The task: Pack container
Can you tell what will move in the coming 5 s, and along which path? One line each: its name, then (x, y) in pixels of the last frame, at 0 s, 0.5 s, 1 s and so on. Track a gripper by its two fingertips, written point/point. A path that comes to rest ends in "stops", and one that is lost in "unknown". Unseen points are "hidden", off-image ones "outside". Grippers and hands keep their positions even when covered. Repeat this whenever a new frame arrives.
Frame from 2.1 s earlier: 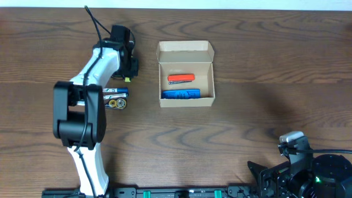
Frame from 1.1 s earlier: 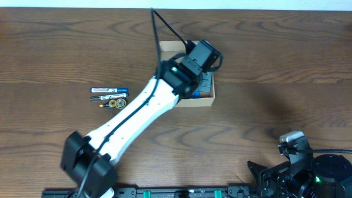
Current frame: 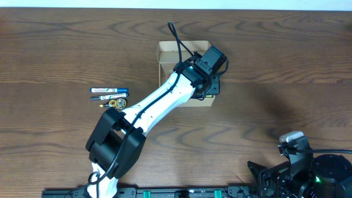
robot's left gripper: (204, 87)/(214, 87) (206, 85)/(215, 85) (152, 73)/(164, 73) (105, 86)/(116, 83) (100, 99)/(112, 92) (112, 109)/(127, 90) (113, 114)/(126, 92) (112, 117)/(123, 97) (114, 117)/(123, 100) (114, 113)/(118, 103) (115, 119)/(120, 110)

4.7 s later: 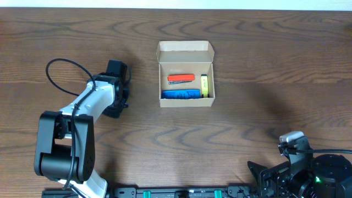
robot's left gripper: (113, 113)/(118, 105) (115, 113)/(120, 105) (142, 80)/(153, 76) (177, 71)/(185, 79) (177, 76)/(178, 86) (170, 79)/(169, 89) (169, 77)/(168, 92) (163, 53)/(172, 75) (104, 75)/(128, 70) (102, 98)/(120, 76) (110, 105)/(120, 80)

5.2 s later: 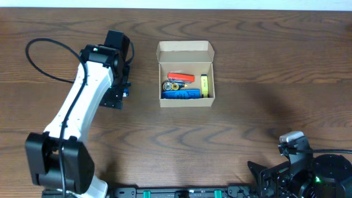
black-capped marker: (109, 97) (109, 97) (109, 97) hidden hidden hidden hidden hidden hidden (195, 79) hidden
robot's left gripper: (114, 104)/(120, 80) (112, 109)/(116, 85) (115, 115)/(119, 92) (116, 115)/(120, 91) (117, 115)/(120, 95) (117, 114)/(120, 97) (118, 106)/(119, 104) (119, 101)/(120, 100) (153, 71)/(154, 71) (184, 82)/(184, 83) (176, 84)/(176, 85)

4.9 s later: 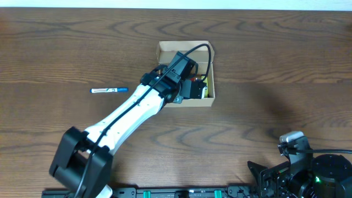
robot's left gripper: (177, 83)/(177, 84) (175, 79)/(175, 85) (172, 63)/(176, 78) (127, 50)/(138, 52) (101, 61)/(115, 52) (108, 81)/(127, 61) (113, 95)/(122, 73) (114, 98)/(122, 77) (115, 104)/(121, 83) (117, 101)/(121, 89) (118, 98)/(120, 91)

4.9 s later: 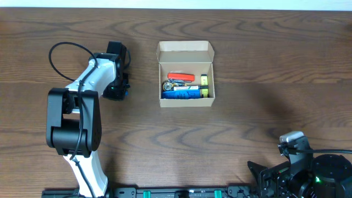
blue-capped marker: (109, 91) (109, 92) hidden hidden (202, 75) hidden hidden hidden (189, 84) stops
robot's left gripper: (118, 98)/(120, 91) (118, 96)/(119, 95) (120, 84)/(120, 84) (165, 68)/(166, 68) (188, 76)/(188, 77) (173, 79)/(173, 80) (170, 76)/(172, 92) (160, 71)/(161, 72) (128, 62)/(128, 62) (133, 59)/(133, 58) (146, 56)/(146, 56)
robot's right gripper: (249, 163)/(280, 150) (249, 163)/(280, 150) (249, 163)/(280, 150) (249, 163)/(280, 150) (249, 163)/(280, 150) (249, 163)/(280, 150) (249, 163)/(280, 150) (249, 163)/(280, 150) (247, 159)/(278, 147) (246, 118)/(246, 118) (230, 72)/(230, 72)

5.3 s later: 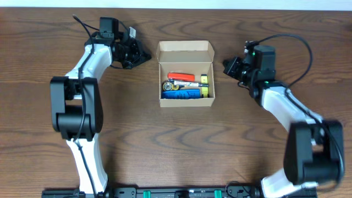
cardboard box with lid: (186, 74) (186, 70) (186, 66) (182, 71) (182, 84) stops
robot's left gripper: (150, 56)/(151, 56) (157, 52)/(158, 52) (162, 47)/(162, 47) (161, 37)/(161, 37) (155, 60)/(155, 60) (161, 82)/(161, 83) (161, 93)/(161, 93) (156, 94)/(156, 94) (151, 100)/(151, 101) (143, 137)/(148, 139) (132, 133)/(158, 142)
robot's right gripper: (223, 61)/(223, 61) (212, 59)/(212, 59) (206, 51)/(206, 51) (202, 43)/(202, 43) (194, 55)/(194, 55) (198, 90)/(198, 90) (202, 94)/(202, 94) (204, 96)/(204, 96) (234, 120)/(234, 120) (234, 150)/(242, 149) (225, 151)/(249, 150)

